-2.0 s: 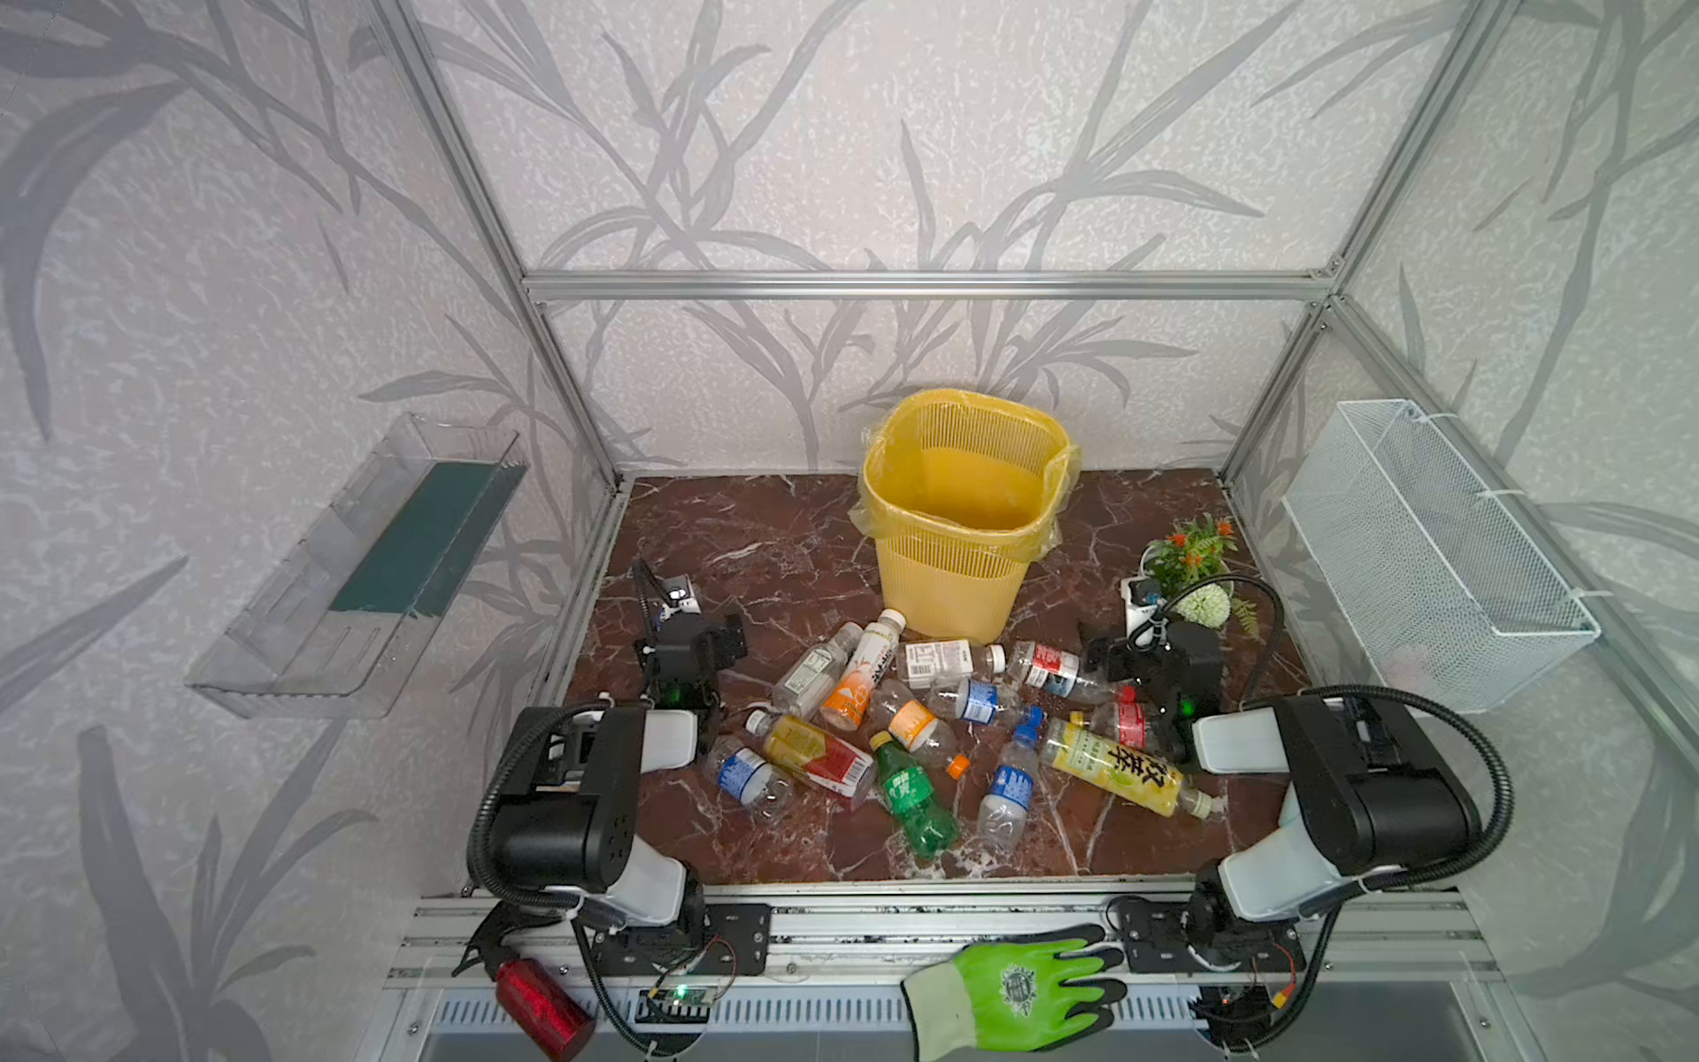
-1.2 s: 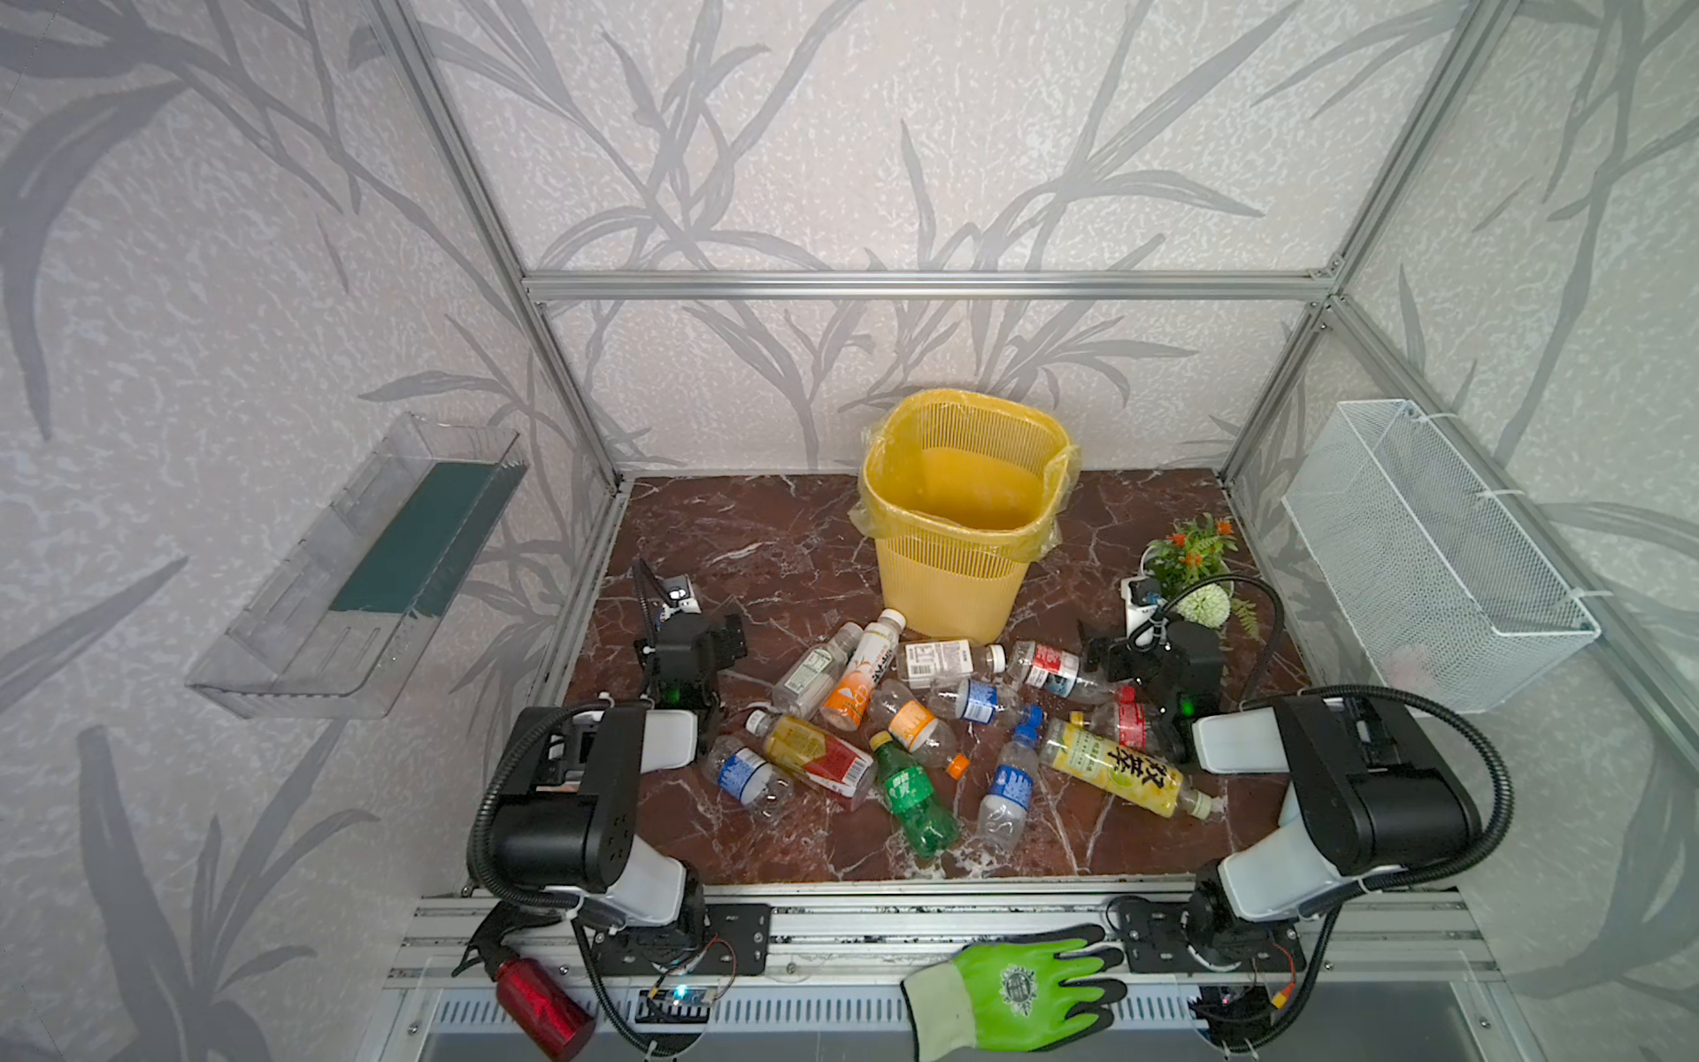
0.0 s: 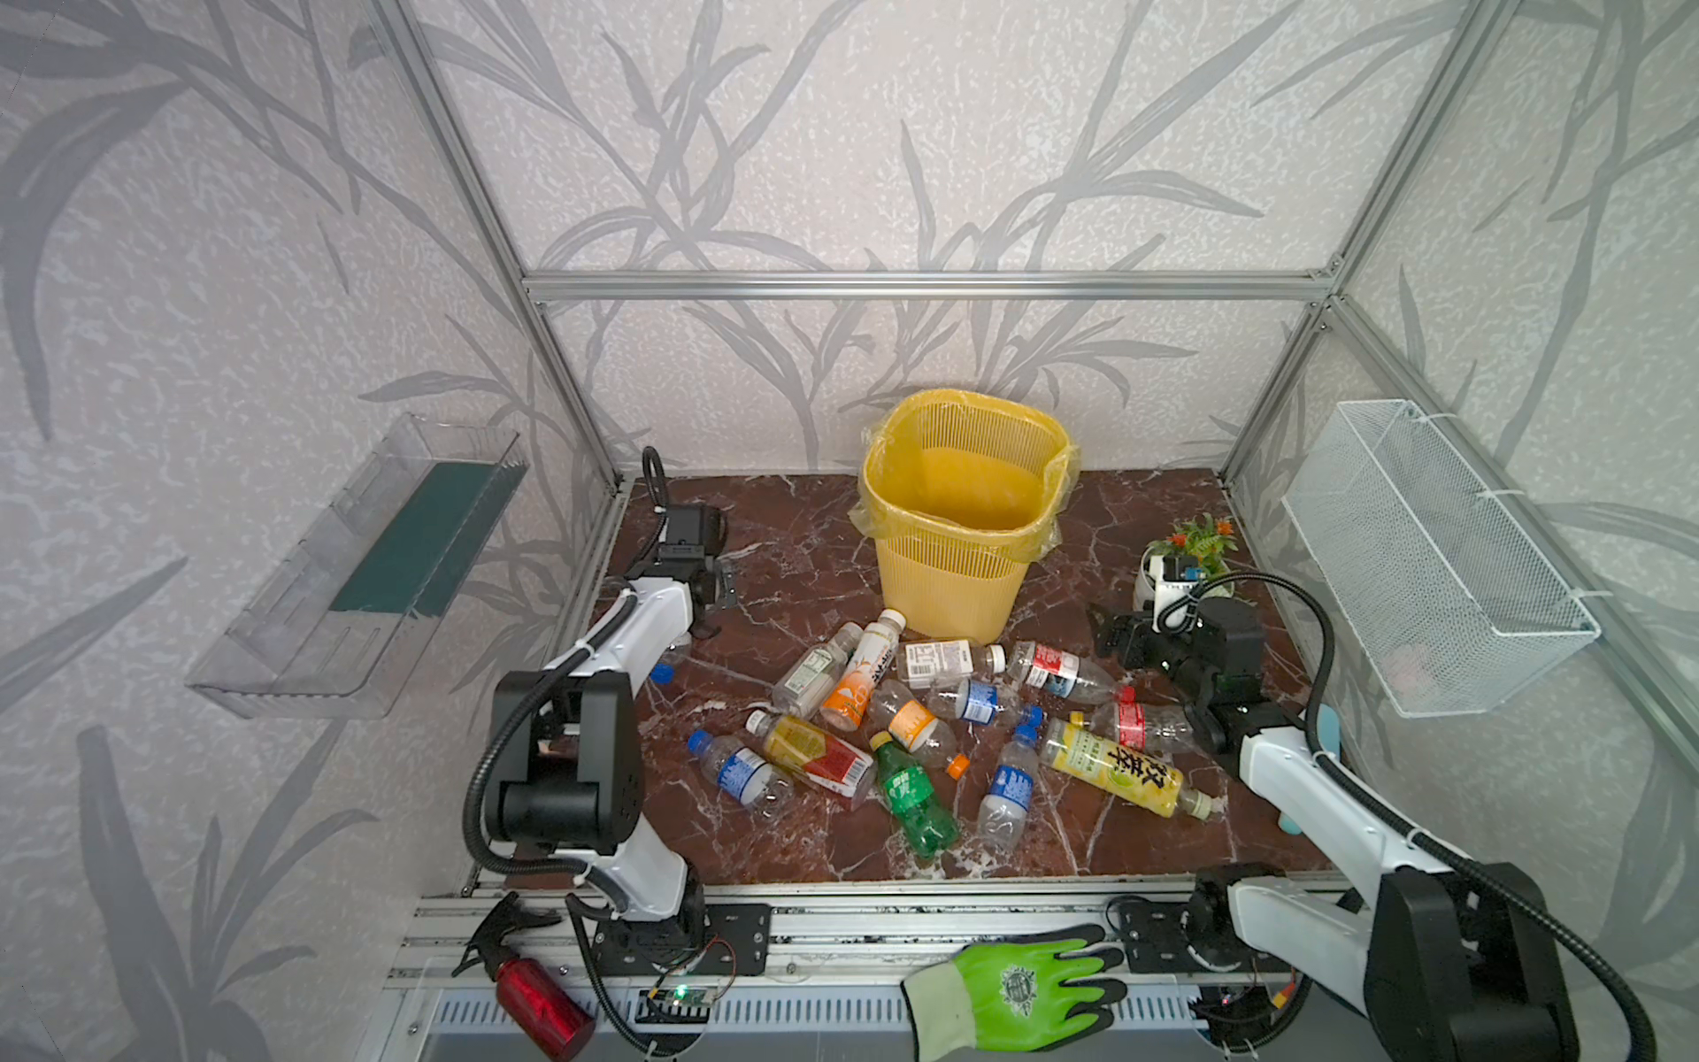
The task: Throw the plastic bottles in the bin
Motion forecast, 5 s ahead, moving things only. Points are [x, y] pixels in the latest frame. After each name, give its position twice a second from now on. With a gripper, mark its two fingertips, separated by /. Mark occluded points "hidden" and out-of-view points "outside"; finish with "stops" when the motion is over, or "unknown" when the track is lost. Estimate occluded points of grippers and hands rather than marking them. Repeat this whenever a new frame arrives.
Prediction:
clear water bottle with blue cap: [672, 627] [674, 627] [693, 619] [723, 504] [834, 380] [980, 512] hidden hidden hidden hidden hidden
robot's left gripper: [645, 597]/[709, 584] [651, 621]/[706, 615] [680, 623]/[709, 619] [707, 495]/[736, 491] [825, 367]/[856, 375] [914, 371]/[982, 387] [878, 464]/[947, 492] [852, 556]/[920, 579] [810, 587]/[882, 604] [802, 594]/[873, 610] [799, 597]/[871, 613]
robot's right gripper: [1088, 606]/[1143, 604] [1087, 608]/[1142, 606] [1091, 606]/[1148, 604] [1105, 605]/[1166, 604] [1121, 611]/[1185, 613] [1119, 620]/[1177, 622] [1113, 648]/[1168, 651] [1063, 695]/[1117, 694] [1017, 741]/[1071, 743] [990, 770]/[1044, 773] [982, 782]/[1030, 786]

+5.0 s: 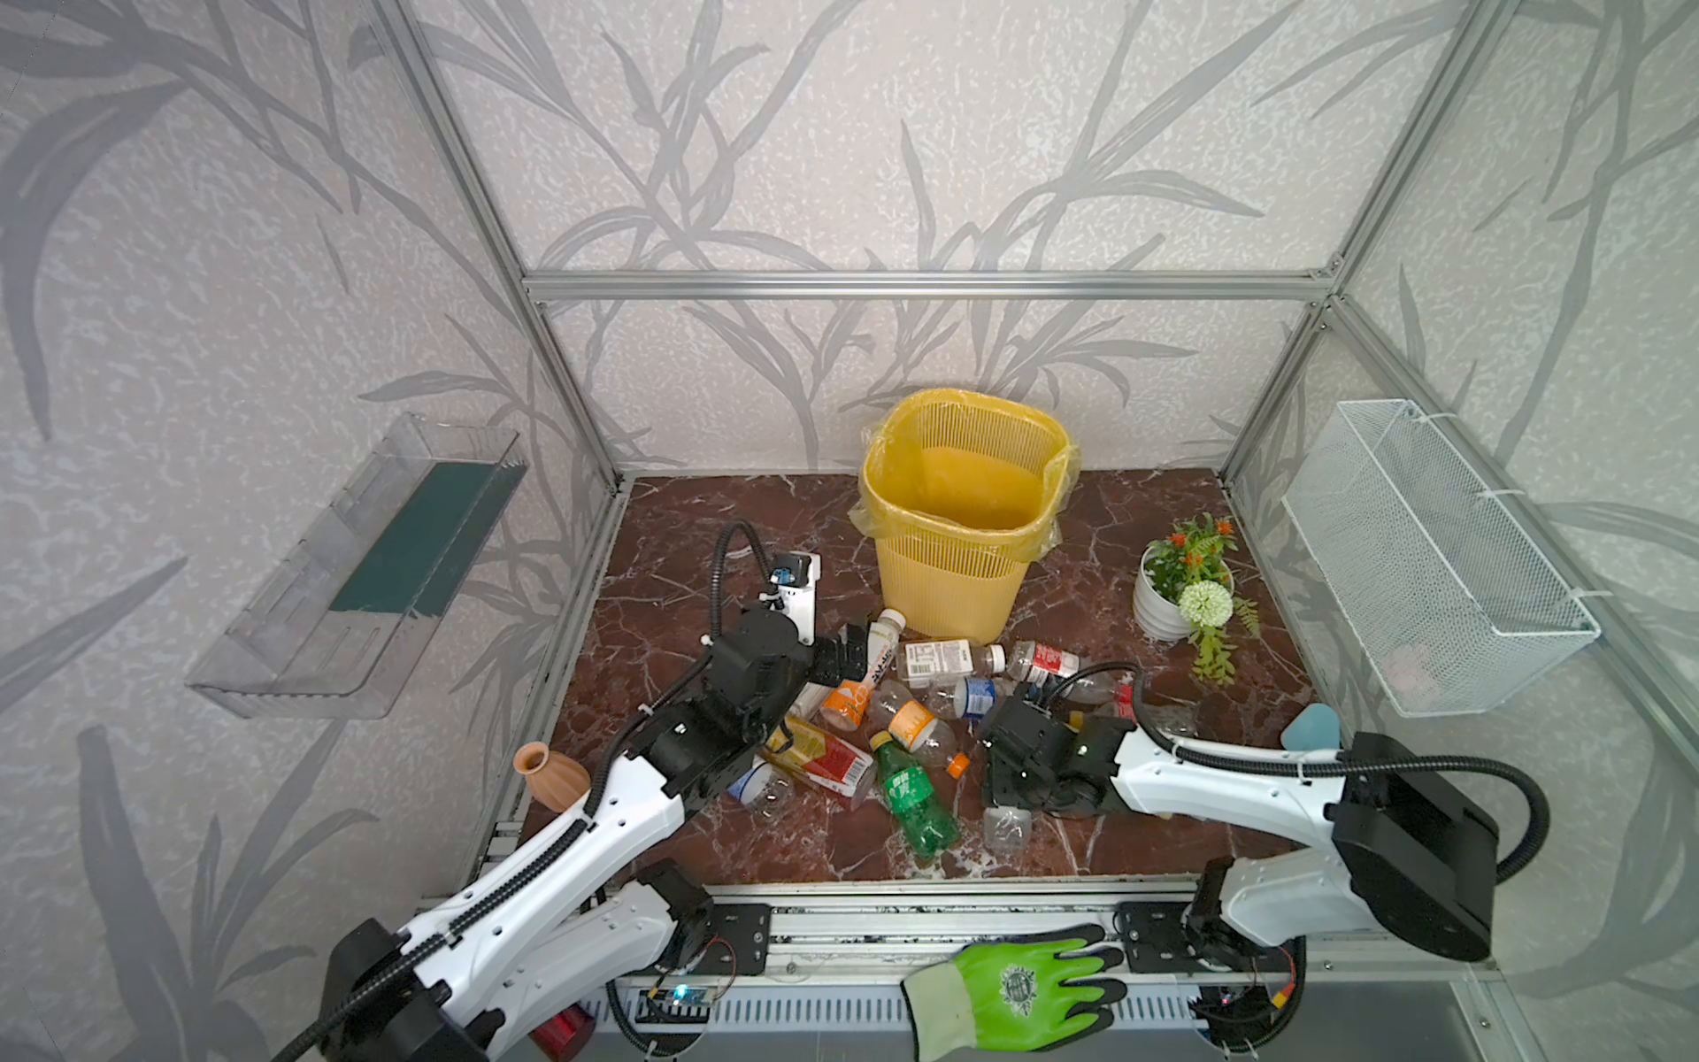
clear water bottle with blue cap: [1011, 783] [1014, 783] [1048, 707] [1096, 563] [980, 427] hidden hidden hidden hidden hidden hidden
yellow-label tea bottle: [1126, 773] [1126, 773] [1126, 773] [1126, 773] [1126, 773] [1126, 773] [1126, 773] [1126, 773] [1126, 775] [1122, 798] [1118, 820]
robot's left gripper: [799, 597]/[871, 613] [798, 597]/[870, 612] [777, 599]/[851, 604] [763, 604]/[837, 601] [760, 613]/[833, 609] [752, 616]/[827, 611] [758, 628]/[831, 623] stops
robot's right gripper: [982, 782]/[1030, 786] [985, 783]/[1021, 787] [1004, 717]/[1034, 714] [1110, 575]/[1152, 553] [951, 411]/[1013, 390] [1007, 442]/[1087, 413] [1029, 634]/[1096, 623] [1056, 700]/[1123, 701] [1051, 746]/[1118, 744] [1043, 767]/[1110, 759] [1037, 792]/[1101, 775]

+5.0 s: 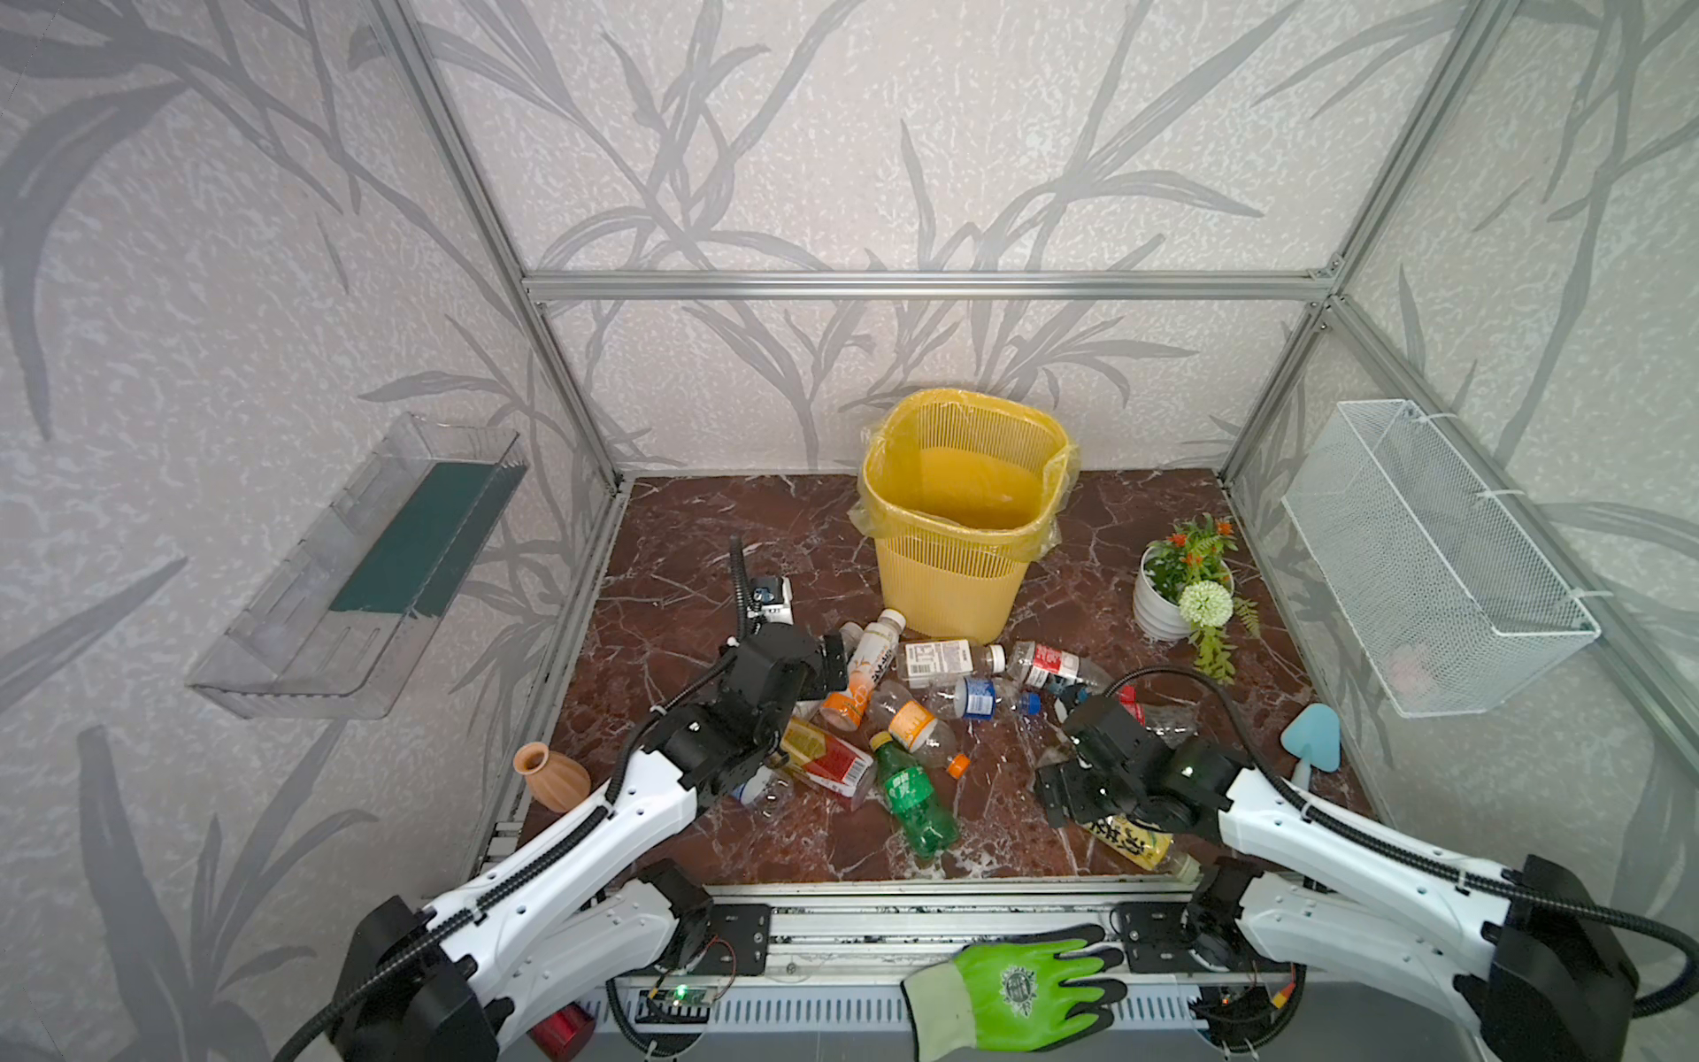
yellow-label tea bottle: [1118, 820] [1091, 834] [1096, 698] [1163, 486] [974, 473] [932, 504] stops
robot's left gripper: [763, 636]/[835, 633] [762, 637]/[835, 633] [750, 637]/[824, 631] [735, 636]/[809, 627] [732, 641]/[806, 631] [740, 638]/[814, 633] [762, 638]/[825, 642] [782, 656]/[836, 664] stops
robot's right gripper: [1037, 792]/[1101, 775] [1043, 802]/[1081, 787] [1064, 669]/[1100, 654] [1132, 469]/[1182, 446] [948, 391]/[1019, 365] [1050, 403]/[1137, 381] [1053, 595]/[1119, 588] [1087, 641]/[1148, 648] stops

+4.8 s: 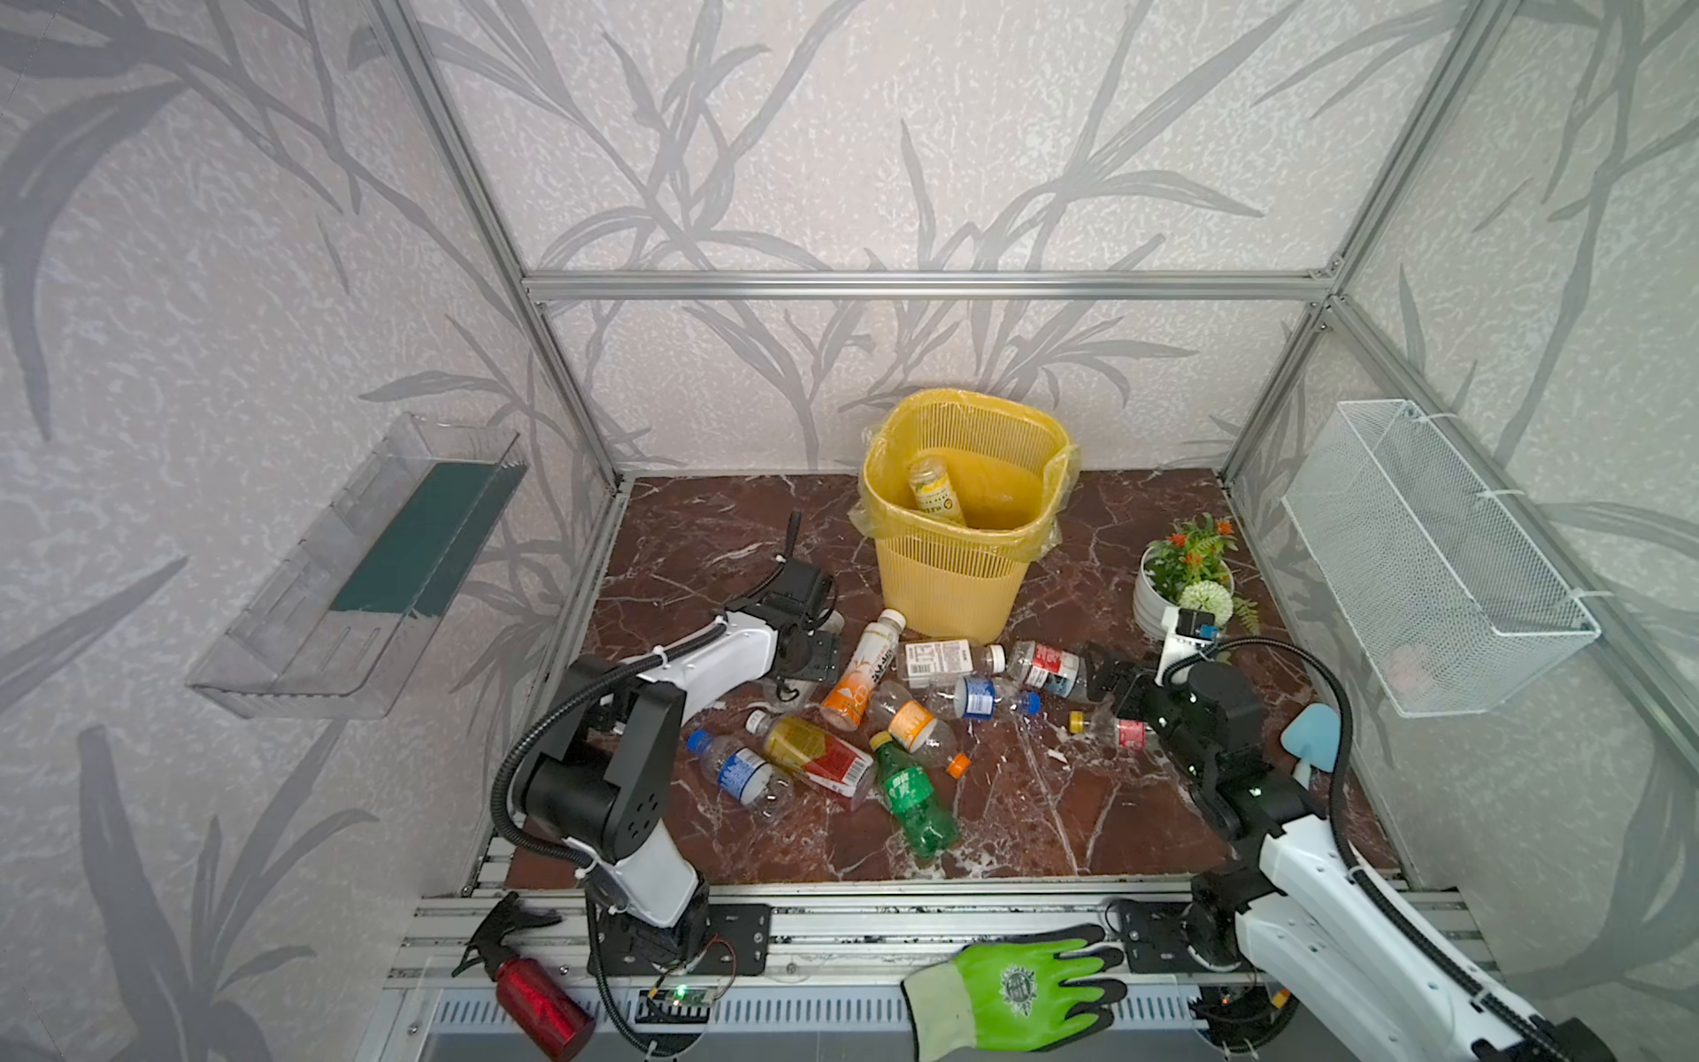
clear bottle with white cap: [810, 661] [804, 661] [772, 562] [838, 413] [947, 483] hidden hidden hidden hidden hidden hidden
robot's left gripper: [773, 657]/[827, 664] [784, 663]/[820, 667] [766, 580]/[804, 578] [785, 408]/[826, 412] [892, 415]/[963, 431] [851, 471]/[924, 491] [836, 538]/[907, 557] [829, 568]/[898, 585] stops
robot's right gripper: [1088, 644]/[1146, 654] [1096, 645]/[1155, 656] [1103, 644]/[1163, 655] [1124, 651]/[1186, 664] [1123, 656]/[1186, 669] [1116, 669]/[1177, 689] [1125, 693]/[1179, 732] [1122, 708]/[1177, 756] [1126, 700]/[1180, 742] [1121, 700]/[1167, 731] [1115, 703]/[1152, 726]

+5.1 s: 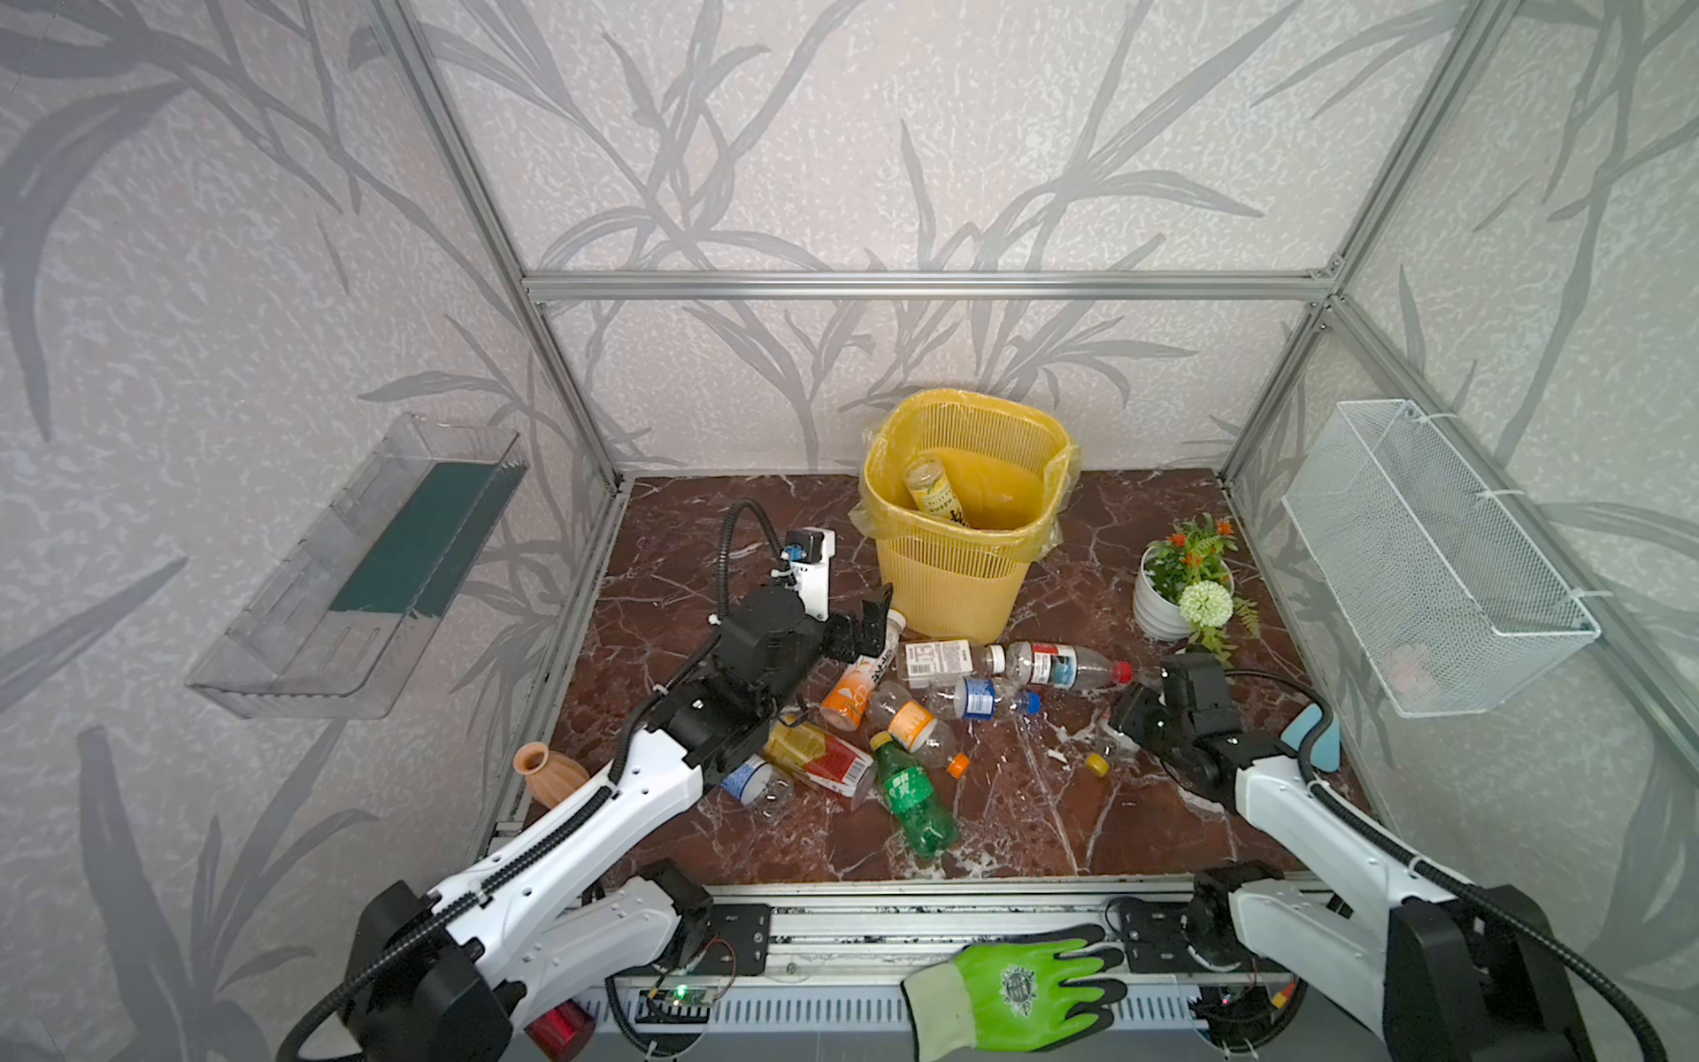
red-label bottle with yellow cap: [1136, 725] [1134, 725] [1136, 722] [1216, 625] [1182, 439] [980, 486] hidden hidden hidden hidden hidden
water bottle with red cap: [1065, 666] [1062, 651] [1059, 638] [1057, 637] [1054, 633] [1050, 628] [1038, 622] [1030, 613] [1043, 613] [1043, 613] [1068, 607]
robot's left gripper: [822, 573]/[892, 589] [821, 575]/[890, 590] [812, 576]/[883, 588] [792, 589]/[863, 591] [773, 612]/[844, 605] [771, 621]/[840, 614] [767, 629]/[837, 623] [772, 637]/[841, 633] stops
robot's right gripper: [1114, 703]/[1149, 725] [1106, 700]/[1146, 725] [1106, 696]/[1140, 715] [1185, 613]/[1219, 619] [1233, 433]/[1268, 426] [982, 408]/[1043, 398] [1062, 497]/[1129, 498] [1048, 602]/[1100, 622] [1019, 601]/[1069, 618] [1019, 625]/[1058, 633] [1035, 618]/[1067, 624]

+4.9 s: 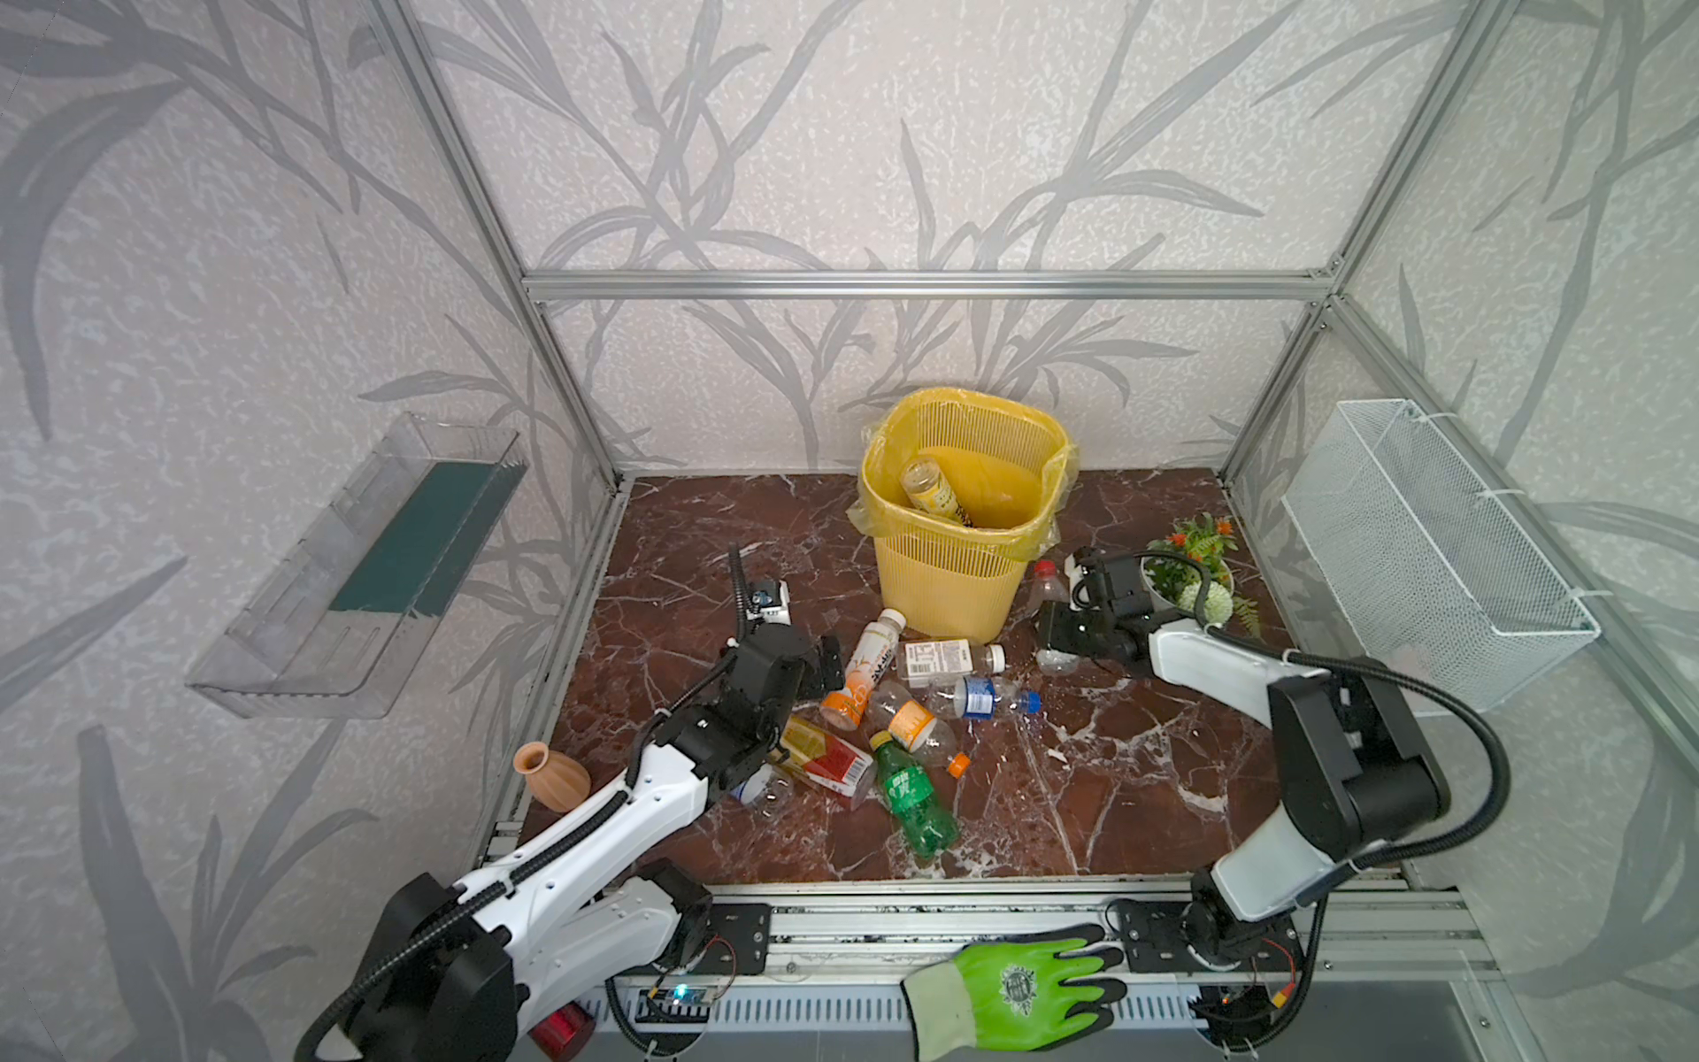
water bottle with red cap: [1051, 616] [1176, 547] [1002, 503] hidden hidden hidden hidden hidden hidden hidden hidden
robot's left gripper: [763, 640]/[833, 636] [751, 640]/[820, 629] [752, 640]/[820, 628] [744, 642]/[813, 628] [748, 701]/[806, 671] [781, 764]/[839, 726] [796, 777]/[852, 735] [801, 778]/[852, 733] stops
robot's right gripper: [1031, 624]/[1062, 630] [1139, 552]/[1174, 551] [1025, 402]/[1065, 395] [1051, 428]/[1119, 416] [1082, 583]/[1148, 584] [1100, 616]/[1163, 624] [1097, 626]/[1159, 634] [1100, 631]/[1161, 640] stops

